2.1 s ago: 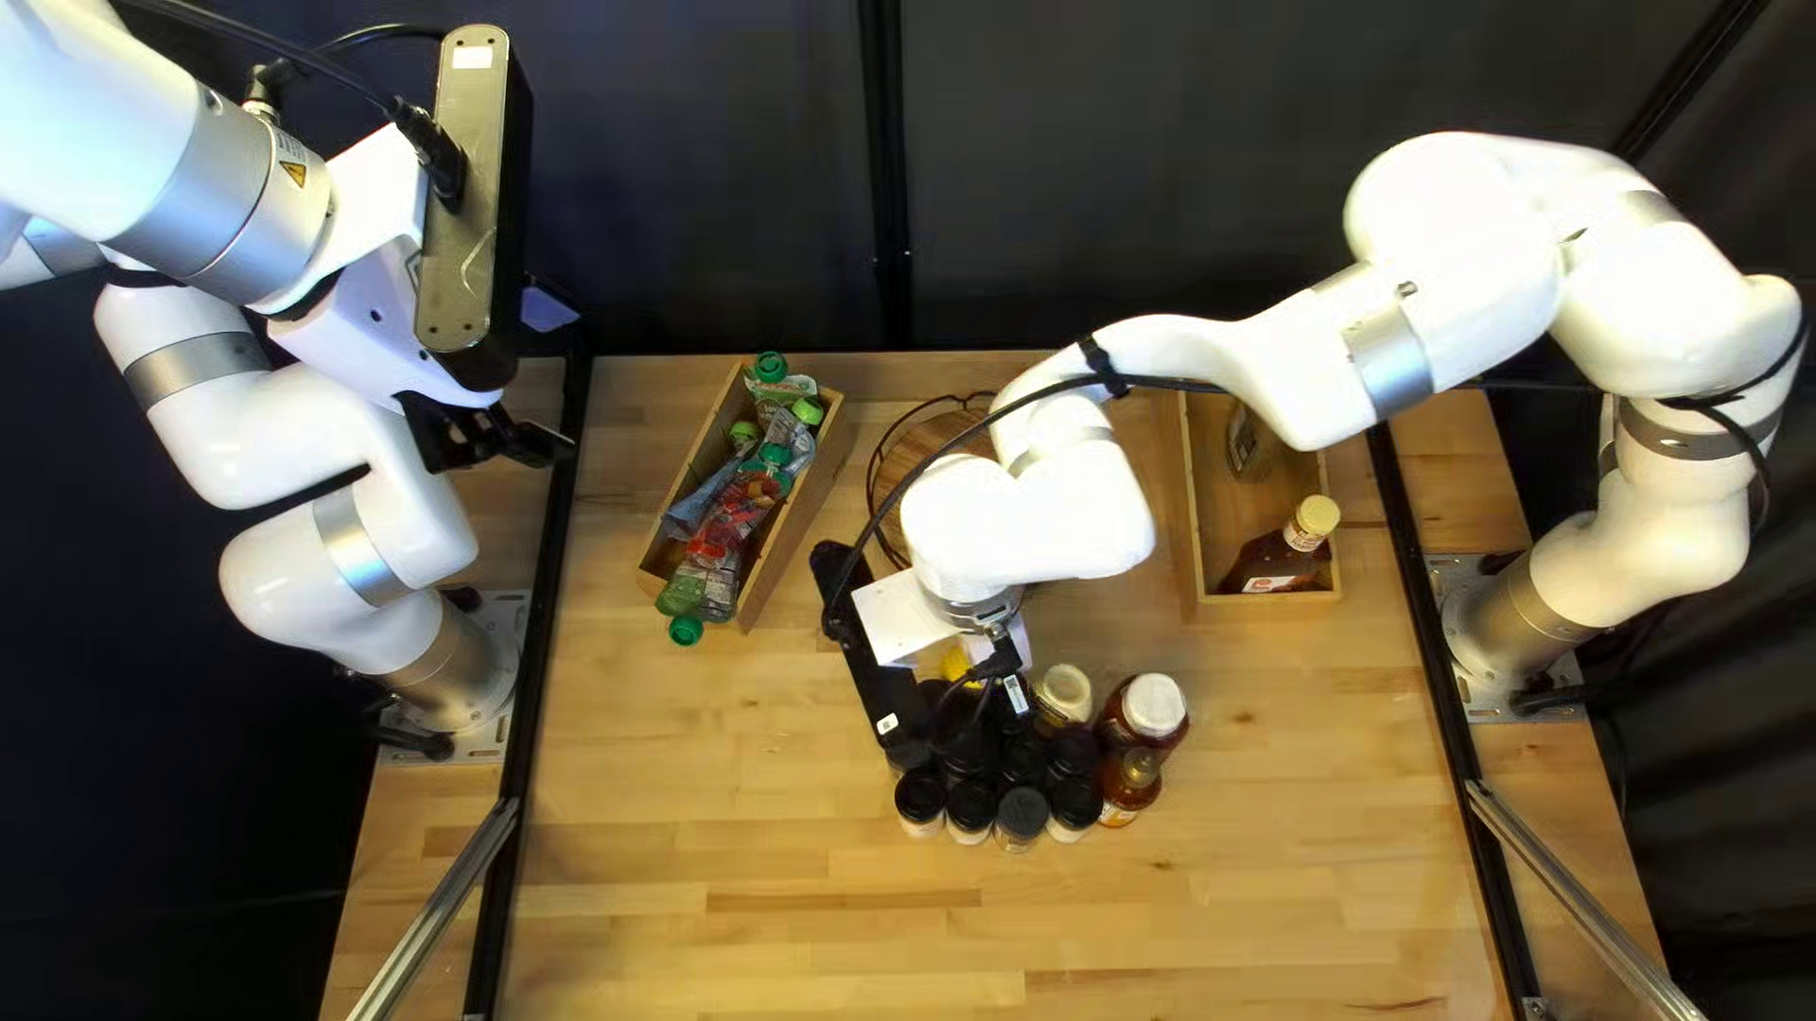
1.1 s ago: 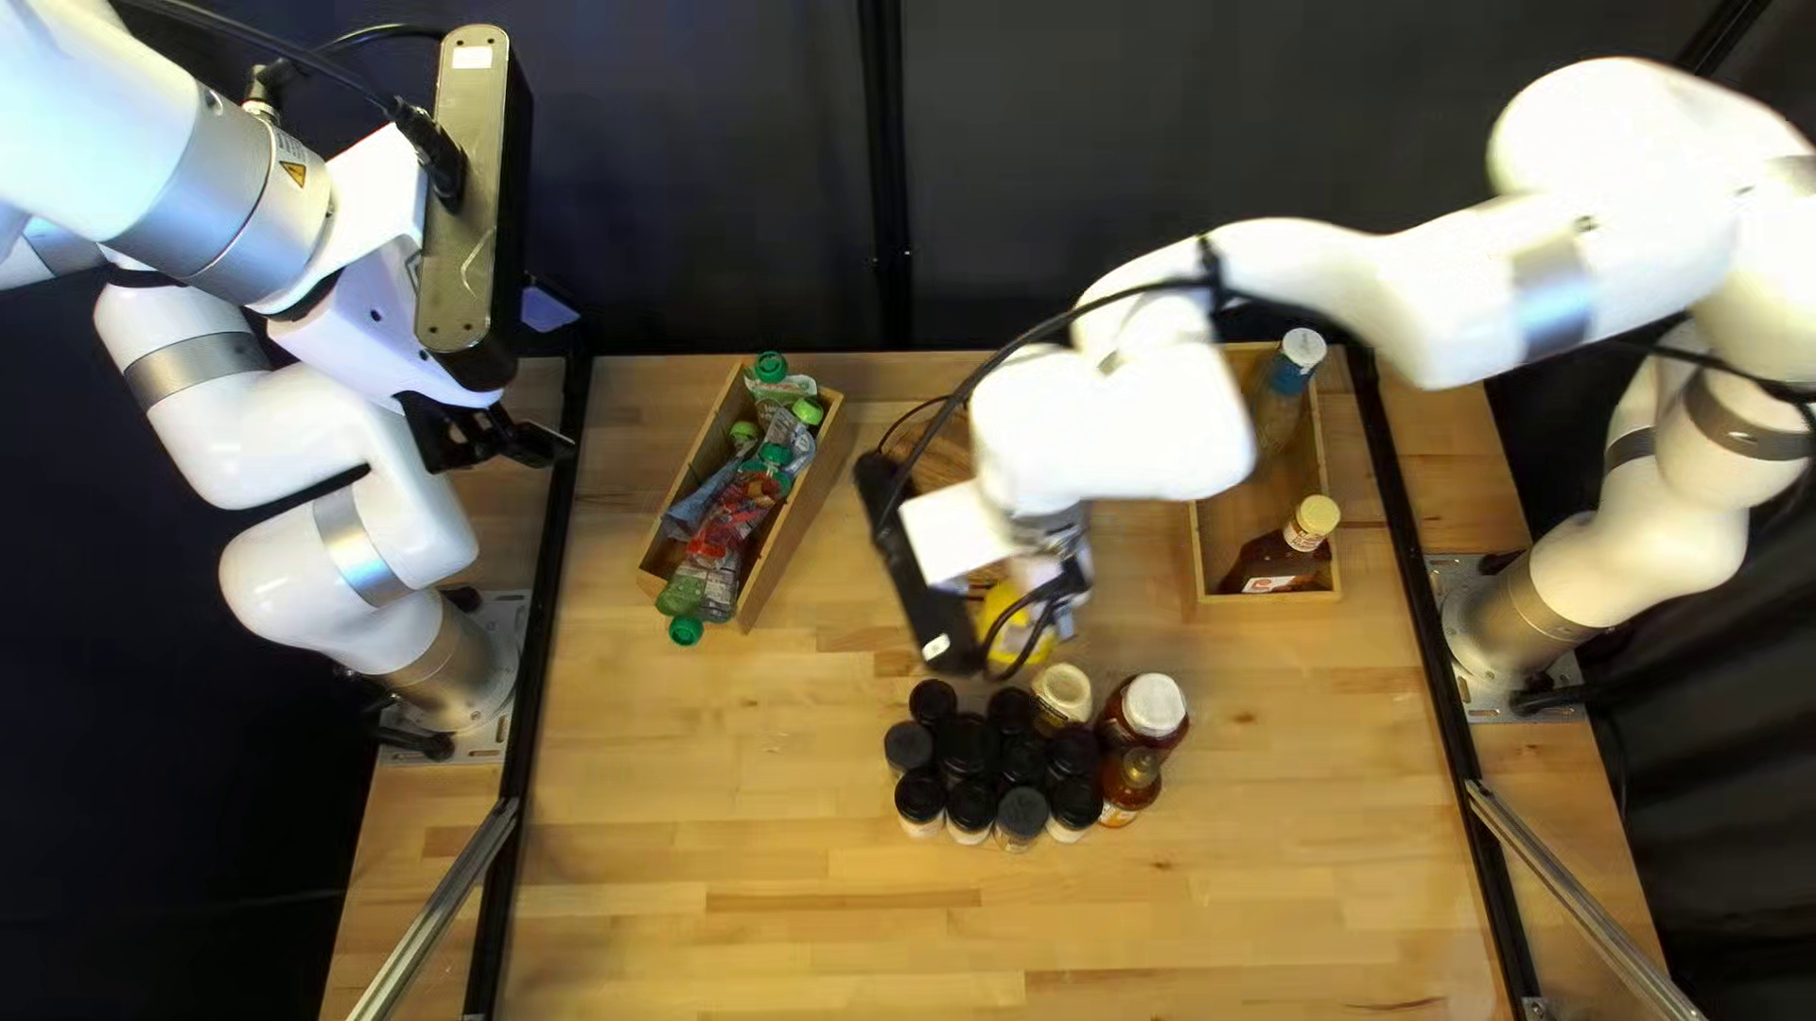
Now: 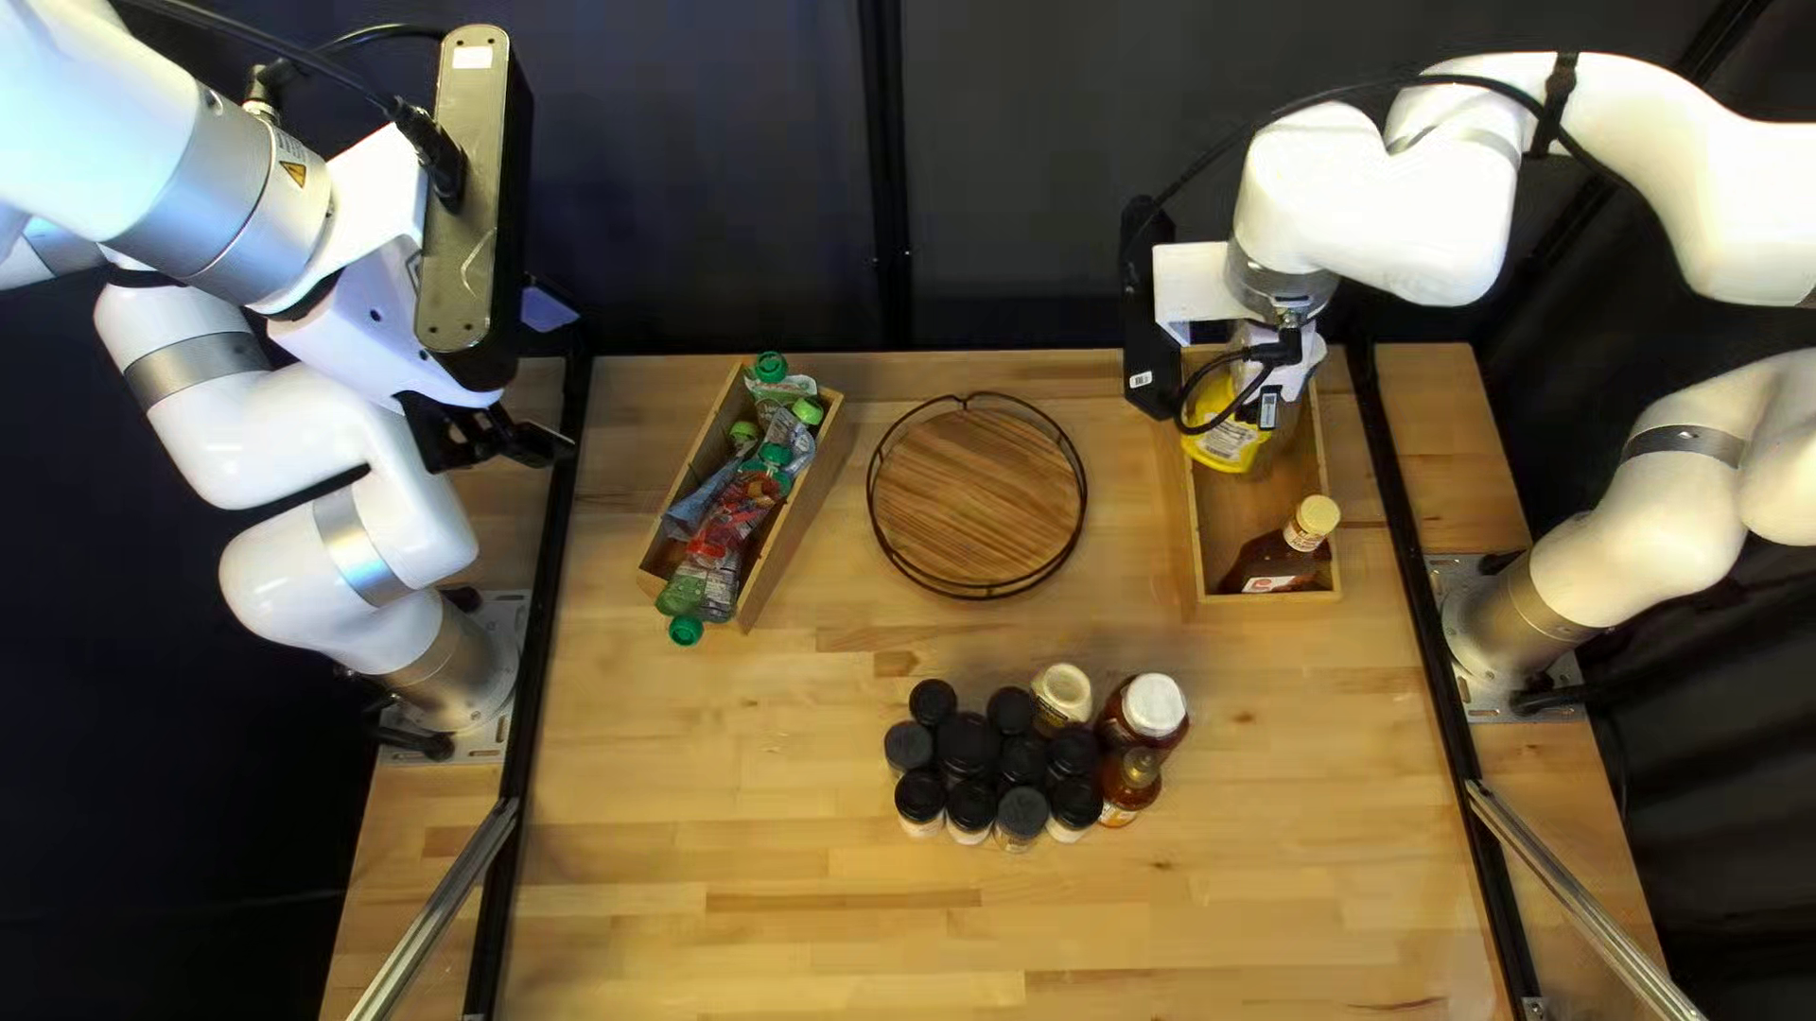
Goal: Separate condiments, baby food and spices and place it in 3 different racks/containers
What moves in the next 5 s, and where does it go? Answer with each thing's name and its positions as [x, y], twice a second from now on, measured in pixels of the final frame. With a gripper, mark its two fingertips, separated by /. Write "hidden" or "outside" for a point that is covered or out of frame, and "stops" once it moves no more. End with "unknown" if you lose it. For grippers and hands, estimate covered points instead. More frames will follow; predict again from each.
yellow mustard bottle: [1229, 414] [1231, 436] [1214, 445] [1201, 456] [1180, 474] [1175, 482] hidden [1175, 482] stops
brown sauce bottle with cream cap: [1280, 556] [1265, 551] [1189, 528] [1189, 528] [1189, 528] [1189, 528] hidden [1189, 528] stops
blue-necked bottle with white cap: [1268, 411] hidden [1163, 406] [1163, 426] [1165, 437] [1166, 442] hidden [1166, 442] stops
rectangular wooden box: [1257, 477] [1247, 474] [1195, 459] stops
robot's right gripper: [1244, 390]/[1244, 390] [1243, 416]/[1243, 416] [1242, 431]/[1243, 430] [1243, 477]/[1244, 396] [1237, 482]/[1231, 397] [1184, 523]/[1171, 430] [1146, 646]/[1133, 543] [1210, 729]/[1160, 629] [1197, 747]/[1151, 651] [1150, 705]/[1150, 705] [1194, 662]/[1194, 662]

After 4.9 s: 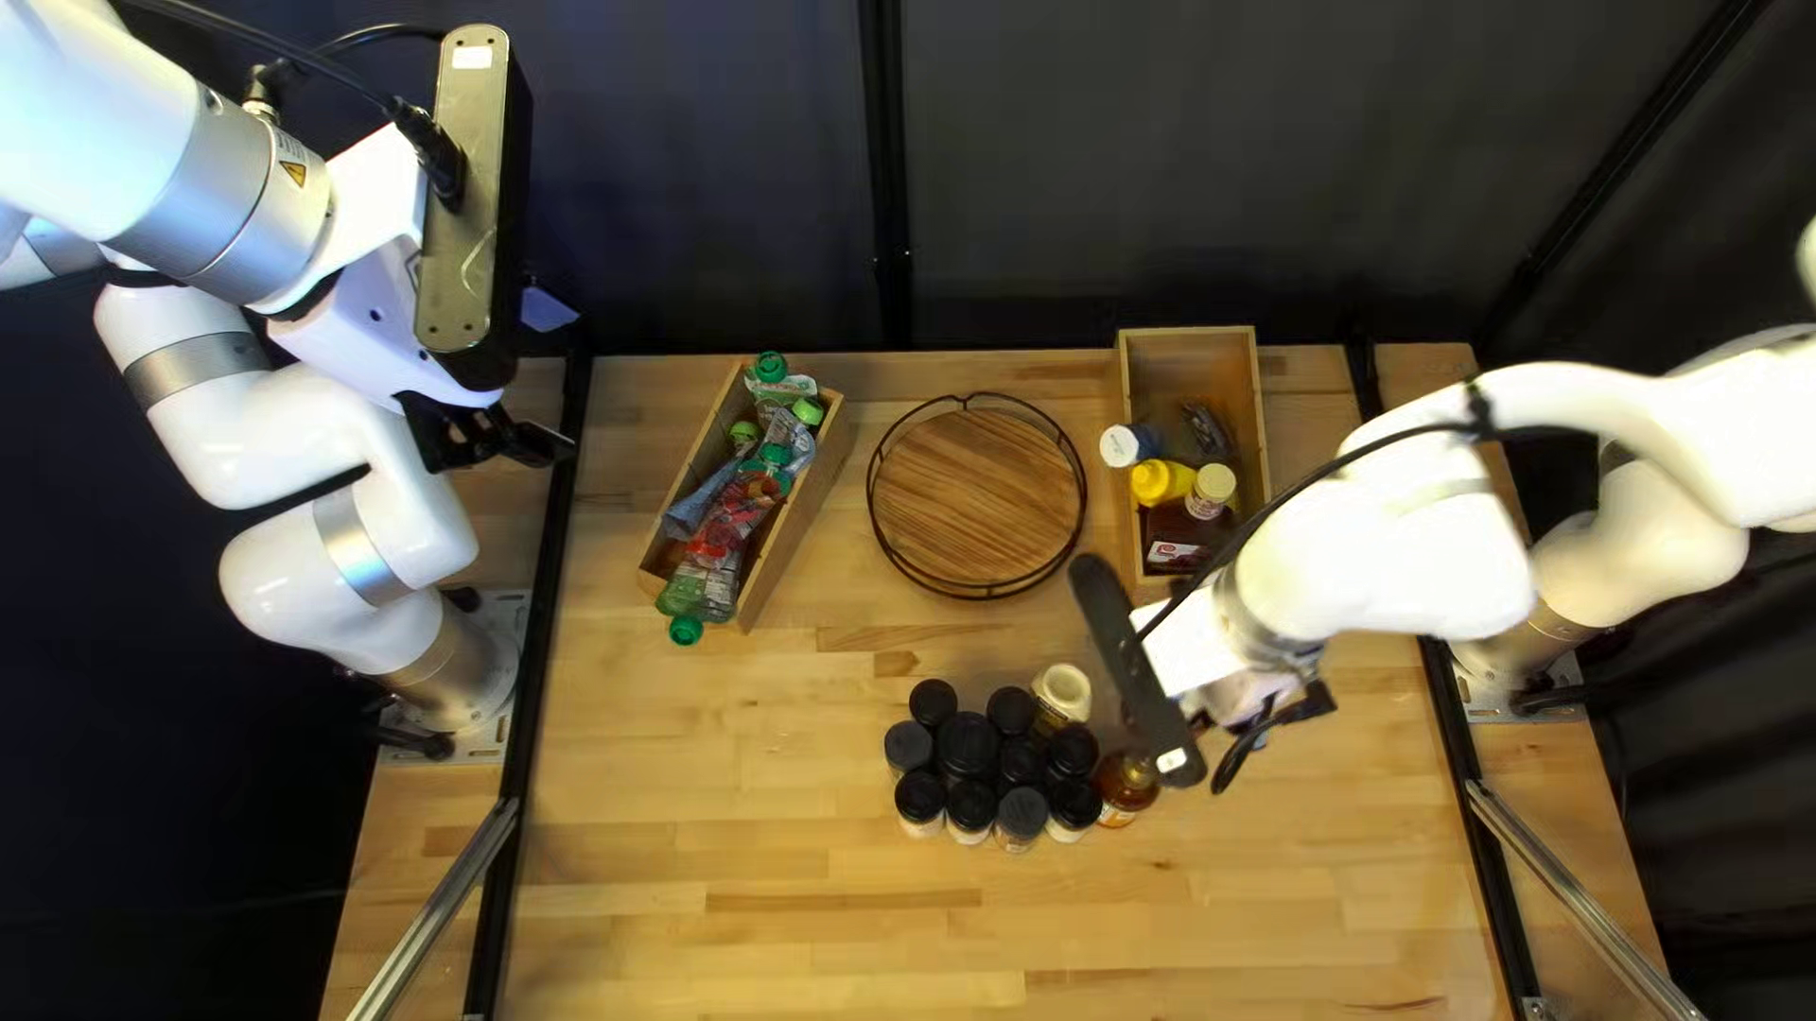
red ketchup bottle: hidden [1246, 539] [1253, 467] [1260, 395] [1257, 342] [1220, 350] [1204, 352] [1213, 346] [1218, 350] [1223, 366] [1231, 360]
brown sauce bottle with cream cap: [1189, 528] [1189, 528] [1189, 528] [1189, 528] [1189, 528] [1189, 528] [1194, 539] [1204, 563] stops
robot's right gripper: [1184, 678]/[1184, 678] [1271, 489]/[1271, 489] [1289, 308]/[1289, 308] [1288, 303]/[1288, 303] [1288, 303]/[1288, 303] [1244, 302]/[1244, 302] [1223, 297]/[1223, 297] [1236, 290]/[1236, 290] [1230, 308]/[1230, 308] [1233, 357]/[1246, 282] [1225, 377]/[1229, 297]

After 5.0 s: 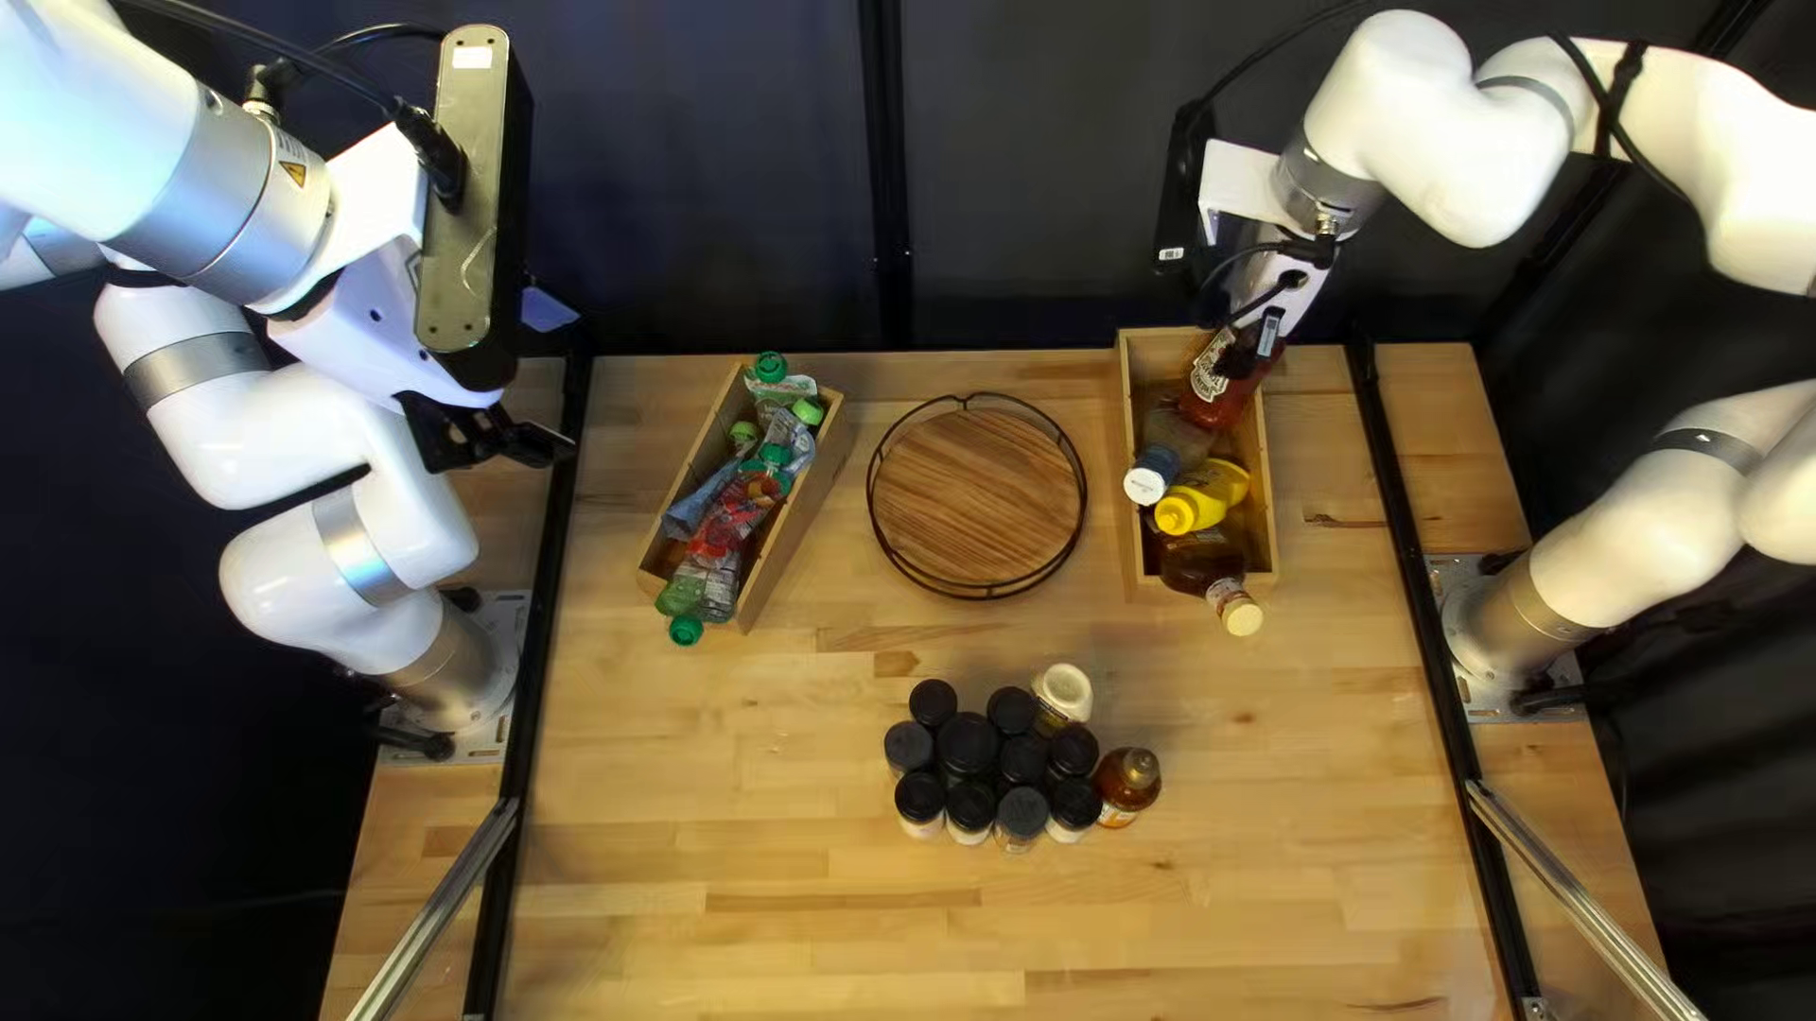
amber sauce bottle: [1126, 786] [1126, 786] [1126, 786] [1126, 786] [1126, 786] [1137, 696] [1154, 564] [1170, 433] [1172, 394] [1172, 368] [1170, 356]
robot's right gripper: [1226, 370]/[1234, 291] [1201, 514]/[1165, 428] [1202, 714]/[1144, 616] [1197, 803]/[1148, 700] [1140, 767]/[1138, 763] [1151, 749]/[1151, 749] [1195, 597]/[1195, 597] [1193, 391]/[1193, 391] [1194, 303]/[1194, 303] [1192, 308]/[1192, 308] [1184, 361]/[1188, 286]

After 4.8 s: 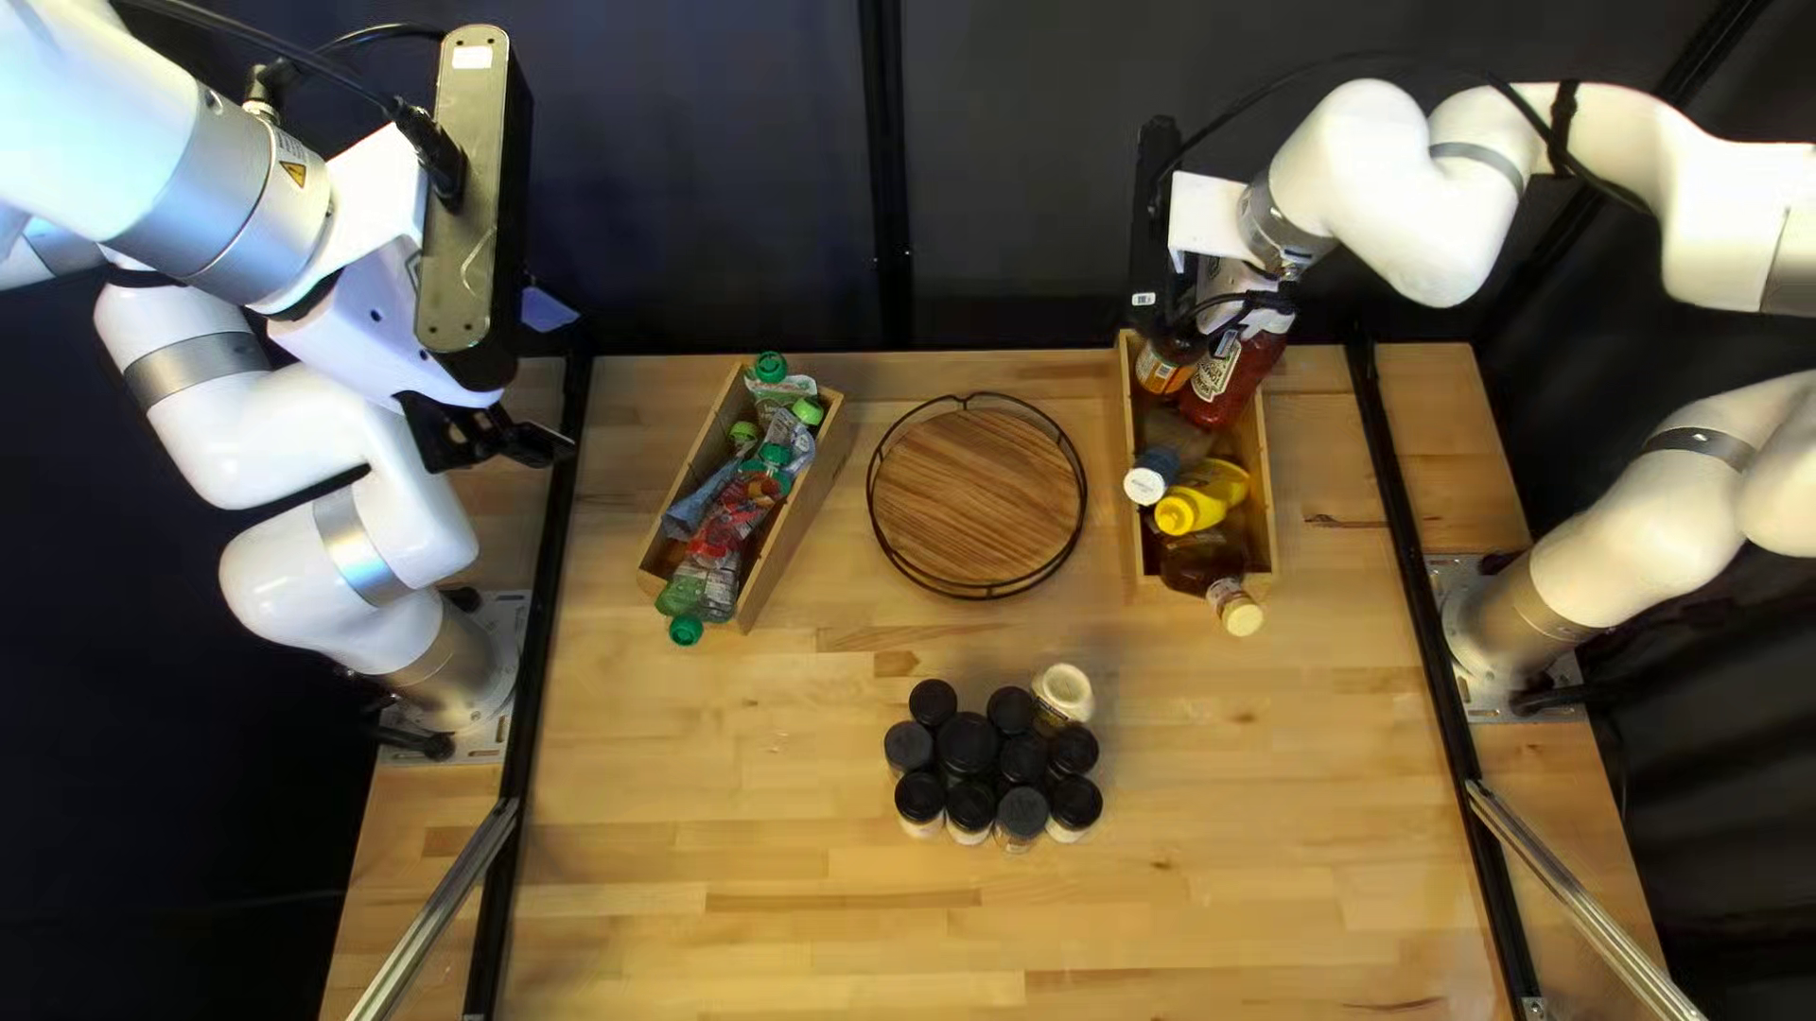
cream mayonnaise bottle: [1058, 703] [1058, 703] [1058, 703] [1058, 703] [1058, 703] [1058, 703] [1058, 703] [1067, 691] [1125, 603] [1207, 477] [1202, 427]
robot's right gripper: [1190, 317]/[1190, 316] [1185, 364]/[1189, 282] [1190, 385]/[1184, 296] [1165, 566]/[1127, 473] [1121, 689]/[1096, 589] [1048, 724]/[1064, 631] [1053, 727]/[1073, 648] [1063, 684]/[1063, 684] [1121, 617]/[1121, 617] [1216, 472]/[1216, 472] [1221, 408]/[1221, 408]

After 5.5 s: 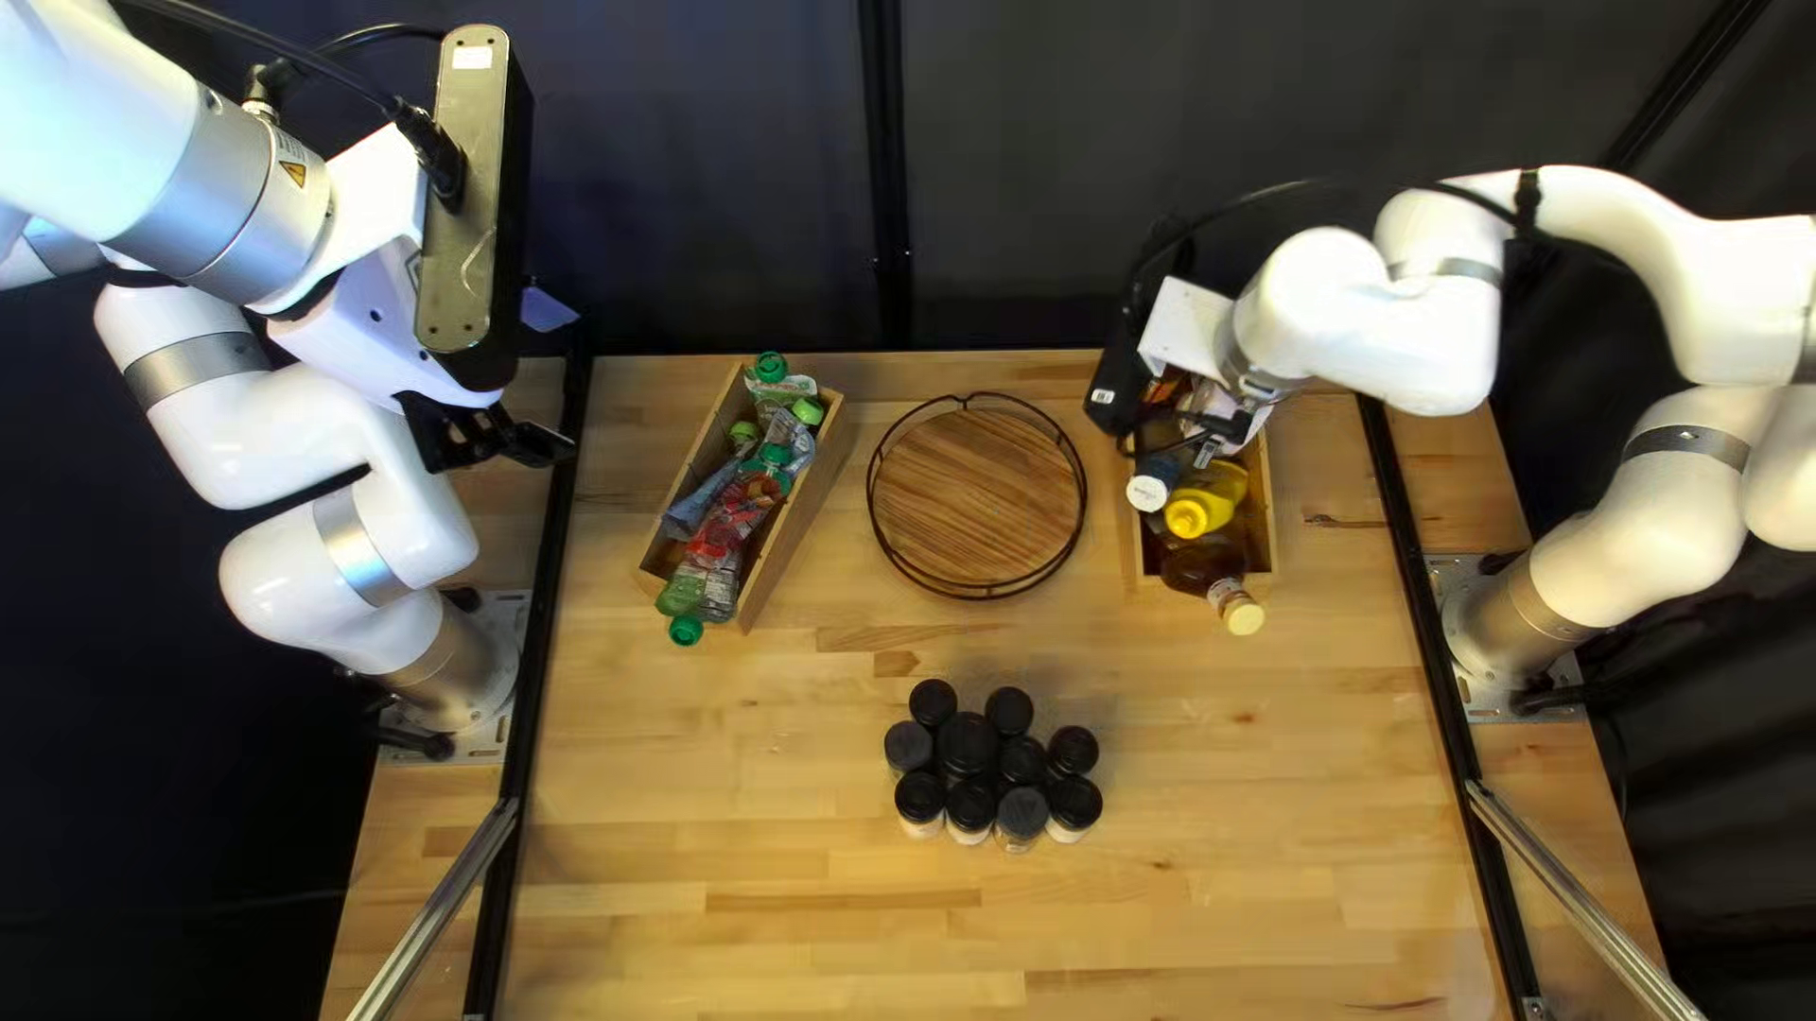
cream mayonnaise bottle: [1186, 440] [1171, 454] [1158, 465] stops
robot's right gripper: [1199, 415]/[1200, 413] [1178, 480]/[1208, 394] [1188, 479]/[1207, 392] [1195, 506]/[1177, 417] [1101, 487]/[1101, 487] [1078, 490]/[1078, 490] [1080, 492]/[1080, 492] [1114, 482]/[1114, 482] [1091, 521]/[1073, 440] [1080, 523]/[1064, 444] [1120, 513]/[1107, 433]

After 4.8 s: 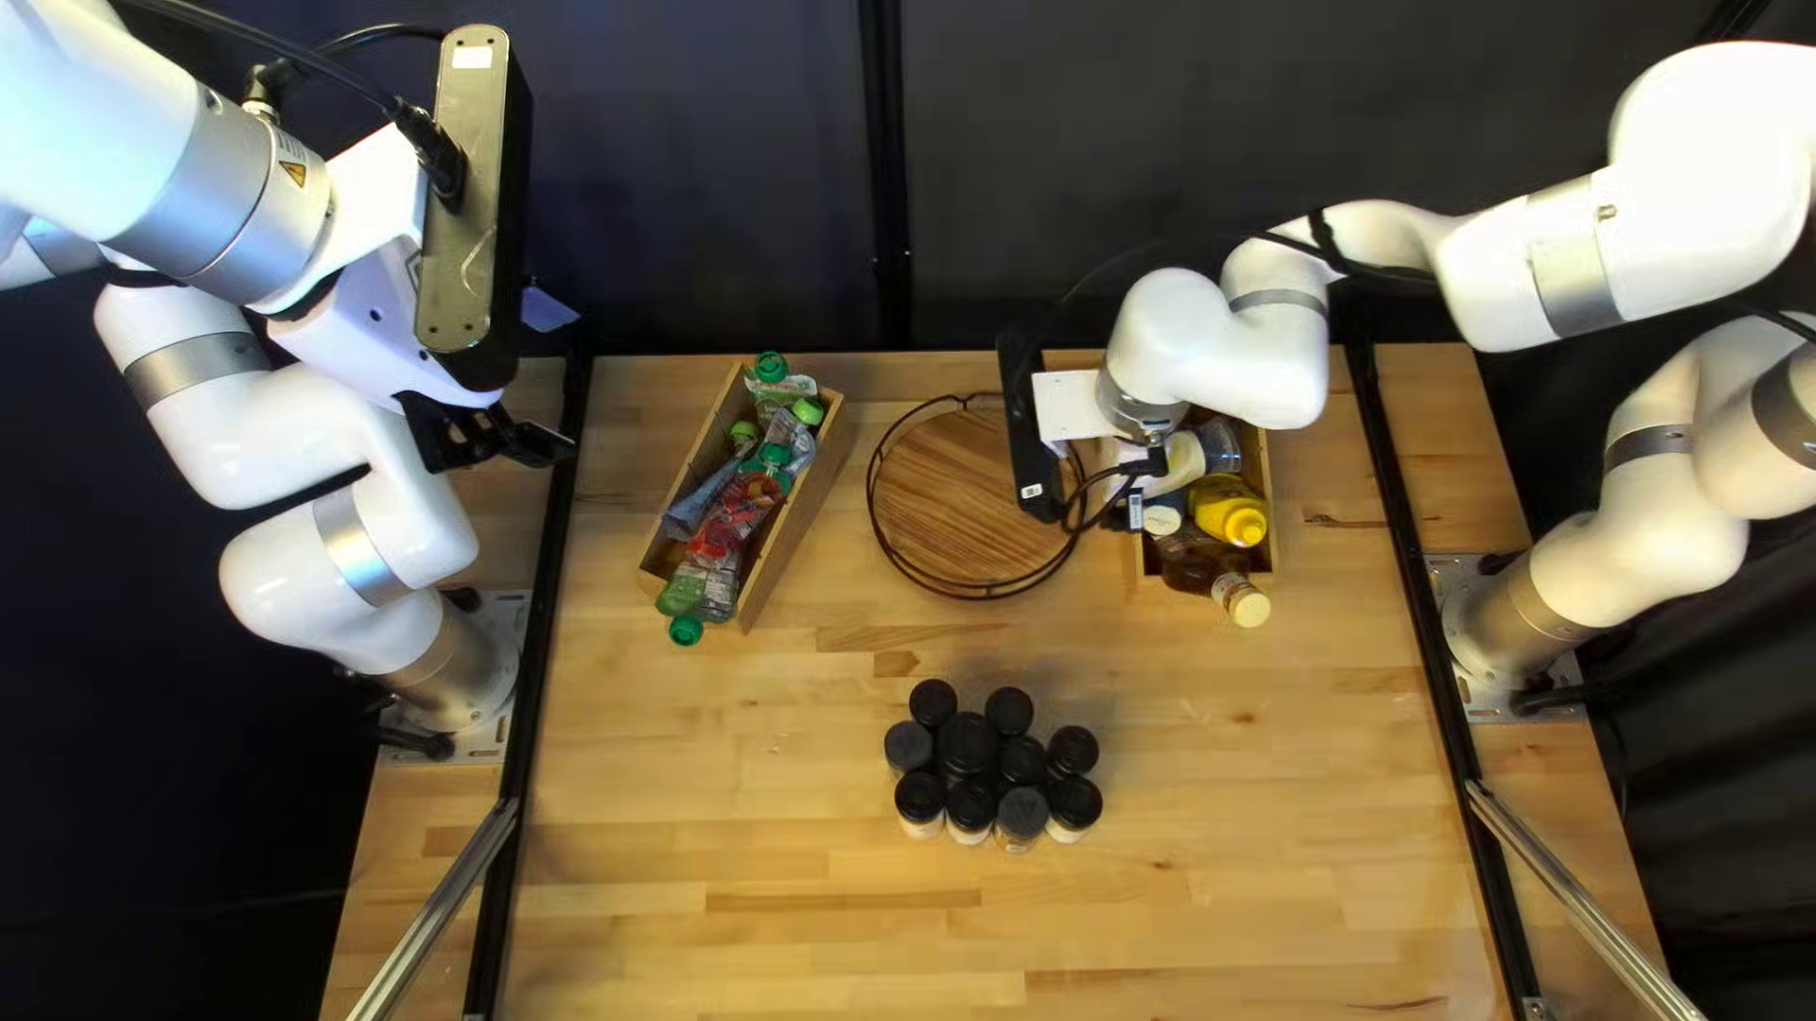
cream mayonnaise bottle: [1152, 468] [1157, 465] [1163, 465] [1177, 458] stops
robot's right gripper: [1112, 517]/[1098, 436] [1118, 510]/[1106, 433] [1111, 477]/[1111, 477] [1131, 460]/[1131, 460] [1142, 457]/[1142, 457] [1142, 457]/[1142, 457] [1142, 457]/[1142, 457] [1157, 479]/[1134, 427] [1165, 492]/[1130, 411] [1165, 492]/[1130, 411] [1152, 479]/[1115, 394]

